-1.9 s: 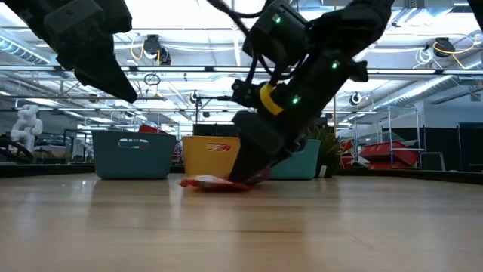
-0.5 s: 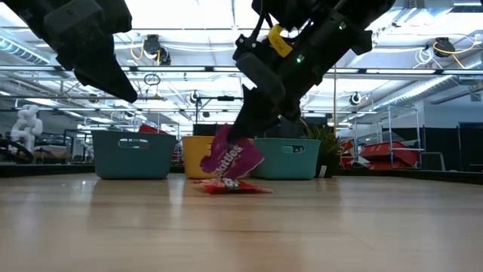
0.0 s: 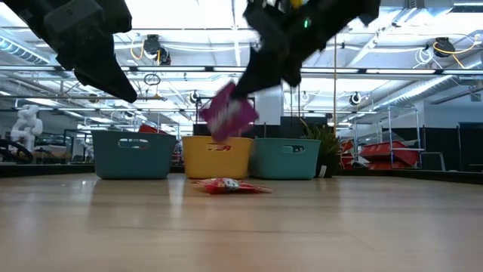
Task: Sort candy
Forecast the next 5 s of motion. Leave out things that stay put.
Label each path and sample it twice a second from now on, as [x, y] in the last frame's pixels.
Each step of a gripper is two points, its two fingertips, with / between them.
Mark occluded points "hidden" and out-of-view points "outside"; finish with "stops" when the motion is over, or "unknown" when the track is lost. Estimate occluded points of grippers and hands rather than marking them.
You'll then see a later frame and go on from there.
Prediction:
purple Skittles bag: [229, 113] [269, 97] [282, 132] [291, 153] hidden [291, 153] stops
red candy bag: [231, 186] [231, 186] [231, 186] [227, 186] [216, 183] [211, 180] hidden hidden hidden hidden hidden
robot's left gripper: [135, 101]/[135, 98] [135, 101]/[136, 97] [135, 101]/[135, 98] [136, 101]/[136, 97] [136, 101]/[136, 97] [137, 100]/[137, 96] [138, 99]/[138, 95] [139, 98]/[137, 96] [148, 109]/[146, 108] [140, 89]/[135, 82] [124, 61]/[117, 53]
robot's right gripper: [233, 102]/[233, 102] [269, 84]/[269, 84] [274, 103]/[280, 105] [248, 101]/[252, 113] [211, 225]/[214, 220] [189, 92]/[190, 93] [205, 103]/[212, 106] [220, 96]/[231, 102] [282, 80]/[285, 90] [331, 103]/[329, 117] [343, 101]/[340, 115]

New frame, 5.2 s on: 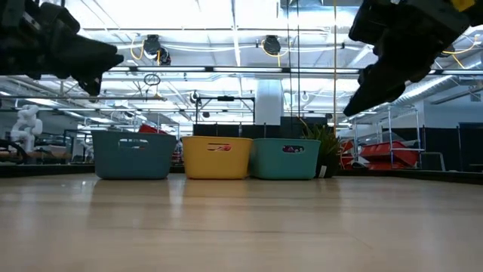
robot's left gripper: [123, 58]/[117, 50] [121, 67]/[114, 59] [121, 67]/[114, 59] [121, 68]/[114, 60] [122, 68]/[115, 60] [125, 70]/[120, 62] [131, 76]/[130, 70] stops
robot's right gripper: [353, 100]/[346, 113] [346, 111]/[340, 121] [355, 112]/[347, 128] [379, 56]/[362, 78] [383, 57]/[372, 79] [390, 61]/[375, 80] stops

